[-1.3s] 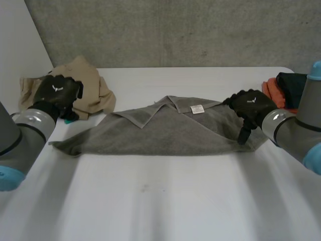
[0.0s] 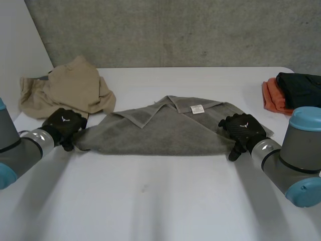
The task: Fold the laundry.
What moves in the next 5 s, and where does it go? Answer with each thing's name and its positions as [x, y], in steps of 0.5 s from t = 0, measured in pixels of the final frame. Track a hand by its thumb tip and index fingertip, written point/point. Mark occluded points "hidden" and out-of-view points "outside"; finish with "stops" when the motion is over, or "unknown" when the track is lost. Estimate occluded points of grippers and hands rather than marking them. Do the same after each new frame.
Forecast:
gray towel: [167, 130] [170, 127] [186, 118] [196, 122] [179, 142] [183, 143] [170, 110] [173, 102] [179, 117] [175, 137] [172, 158]
left robot hand: [70, 149]/[82, 130] [80, 116]/[85, 108] [81, 72]/[85, 62] [82, 59]/[87, 47] [89, 84]/[94, 70] [86, 117]/[90, 106] [83, 80]/[86, 72] [85, 81]/[86, 73] [81, 118]/[82, 110] [68, 156]/[73, 148] [55, 194]/[63, 186]
right robot hand: [231, 159]/[220, 126] [235, 145]/[232, 136] [237, 105]/[233, 96] [233, 76]/[227, 53] [235, 120]/[227, 84] [244, 135]/[235, 114] [243, 88]/[238, 77] [237, 98]/[232, 89] [245, 137]/[237, 128] [271, 162]/[260, 153] [297, 187]/[283, 177]

